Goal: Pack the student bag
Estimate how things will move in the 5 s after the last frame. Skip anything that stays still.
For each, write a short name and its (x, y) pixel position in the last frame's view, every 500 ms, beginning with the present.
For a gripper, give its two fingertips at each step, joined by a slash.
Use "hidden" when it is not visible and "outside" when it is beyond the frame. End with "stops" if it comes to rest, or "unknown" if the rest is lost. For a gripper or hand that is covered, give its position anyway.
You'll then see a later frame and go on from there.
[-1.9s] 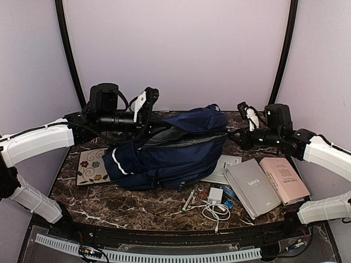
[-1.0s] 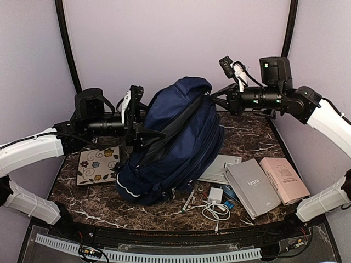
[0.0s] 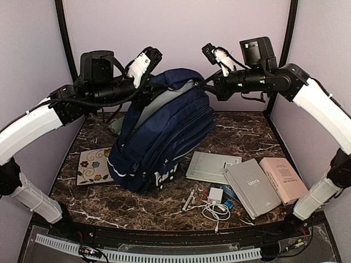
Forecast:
navy blue backpack: (162, 131) (163, 135) (165, 140) (175, 132) (184, 125) (193, 119) (189, 124) (181, 127) (179, 128) (176, 131) (174, 130)
robot's left gripper: (162, 81)/(167, 88) (163, 92)/(164, 93) (165, 94)/(165, 95) (162, 98)/(163, 100) (163, 96)/(164, 98) (163, 82)/(170, 91) (130, 86)/(138, 107) (162, 61)/(175, 76) (174, 78)/(175, 79) (154, 88)/(154, 90) (148, 84)/(149, 86)
robot's right gripper: (200, 86)/(201, 86) (200, 105)/(200, 104) (199, 106)/(200, 105) (222, 107)/(222, 107) (225, 93)/(225, 93) (229, 70)/(229, 70) (222, 79)/(223, 79) (209, 78)/(209, 78) (207, 81)/(208, 80) (227, 95)/(228, 95) (229, 103)/(231, 102)

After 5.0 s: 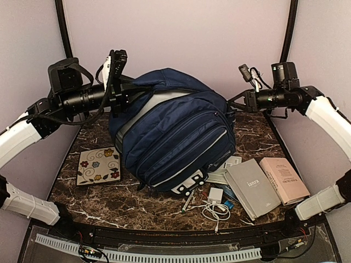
navy blue backpack: (174, 130) (164, 127) (150, 137) (148, 145) (160, 139) (181, 128) (180, 134) (179, 140) stops
robot's left gripper: (148, 84)/(149, 86) (135, 74)/(137, 74) (112, 99)/(114, 99) (105, 113)/(107, 113) (101, 109)/(103, 109) (141, 148)/(149, 151) (151, 187)/(148, 208) (159, 153)/(163, 179) (150, 162)/(153, 182) (156, 144)/(159, 165) (152, 143)/(153, 159)
robot's right gripper: (229, 103)/(231, 102) (229, 94)/(241, 98) (219, 141)/(232, 145) (190, 162)/(201, 166) (196, 146)/(197, 146) (223, 102)/(224, 102) (200, 100)/(208, 102) (220, 111)/(231, 113) (225, 129)/(236, 131) (226, 138)/(236, 141) (220, 143)/(230, 146)

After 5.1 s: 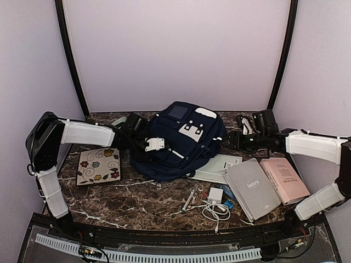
navy blue backpack: (178, 142) (177, 140) (171, 141) (168, 147) (167, 147) stops
grey ianra book: (253, 187) (253, 187) (253, 187) (253, 187) (253, 187) (253, 187) (253, 187) (253, 187) (246, 184) (231, 162) (229, 161)
robot's left gripper: (153, 143)/(153, 157) (154, 133)/(154, 133) (166, 130)/(166, 131) (157, 119)/(158, 119) (152, 122)/(153, 123) (153, 125)/(153, 126) stops
robot's right gripper: (220, 143)/(230, 147) (213, 148)/(223, 153) (199, 119)/(208, 125) (215, 106)/(227, 110) (253, 146)/(269, 146) (236, 151)/(251, 150) (220, 184)/(238, 178) (233, 189)/(246, 183) (233, 176)/(233, 176) (226, 147)/(226, 146) (232, 142)/(233, 142)

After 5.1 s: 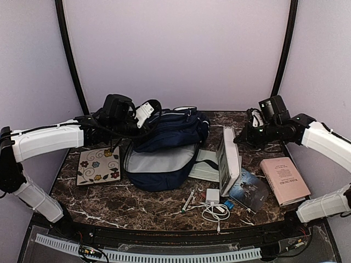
grey ianra book: (229, 161) (224, 172) (225, 174) (220, 172) (218, 160) (198, 170) (174, 176) (162, 162) (160, 167) (162, 161) (163, 155)
robot's right gripper: (235, 141)/(235, 141) (235, 147)/(244, 152) (232, 157)/(249, 167) (227, 172)/(237, 182) (230, 166)/(232, 169) (217, 169)/(219, 171) (170, 173)/(173, 175) (171, 145)/(179, 153) (175, 153)/(187, 154) (140, 187)/(140, 165) (150, 189)/(145, 177)

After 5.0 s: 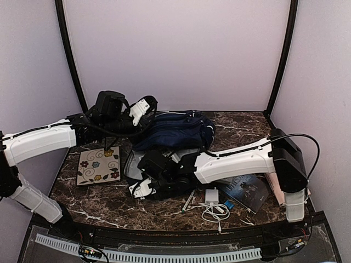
grey ianra book: (163, 155) hidden hidden hidden (166, 152) (171, 150) (168, 151) (168, 151) (167, 150) (166, 151) (166, 160)
pale green notebook: (212, 167) (212, 167) (212, 167) (212, 167) (212, 167) (213, 164) (217, 161) stops
robot's left gripper: (152, 125)/(152, 126) (151, 125)/(151, 125) (150, 124)/(150, 125) (150, 124)/(151, 124) (156, 123)/(157, 123) (168, 123)/(169, 124) (167, 122)/(168, 122) (169, 122)/(169, 122) (168, 127)/(168, 127) stops
robot's right gripper: (150, 190)/(145, 178) (152, 166)/(152, 157) (161, 169)/(161, 156) (154, 170)/(162, 150) (194, 147)/(213, 144) (193, 114)/(207, 116) (198, 125)/(211, 127) (196, 144)/(205, 147) (187, 137)/(193, 141) (188, 142)/(188, 142) (189, 153)/(189, 153)

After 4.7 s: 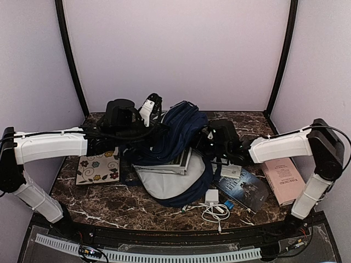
grey ianra book: (165, 155) (166, 165) (167, 173) (165, 174) (163, 176) (165, 176) (172, 160) (168, 155) (166, 155) (166, 154) (164, 154)
pale green notebook: (217, 161) (217, 161) (217, 161) (217, 161) (217, 161) (217, 161) (217, 161) (217, 161) (217, 161) (215, 161) (224, 149)
robot's left gripper: (168, 128)/(169, 128) (167, 128)/(168, 129) (167, 128)/(168, 129) (168, 128)/(168, 129) (168, 128)/(168, 129) (166, 129)/(167, 129) (169, 130)/(169, 130) (165, 126)/(166, 127) (163, 125)/(163, 126) stops
robot's right gripper: (190, 144)/(190, 144) (187, 168)/(190, 170) (192, 153)/(202, 155) (181, 165)/(188, 164) (178, 164)/(183, 165) (180, 165)/(181, 165) (198, 153)/(198, 154) (187, 132)/(195, 137) (240, 146)/(255, 158) (230, 153)/(237, 161) (231, 143)/(233, 145)

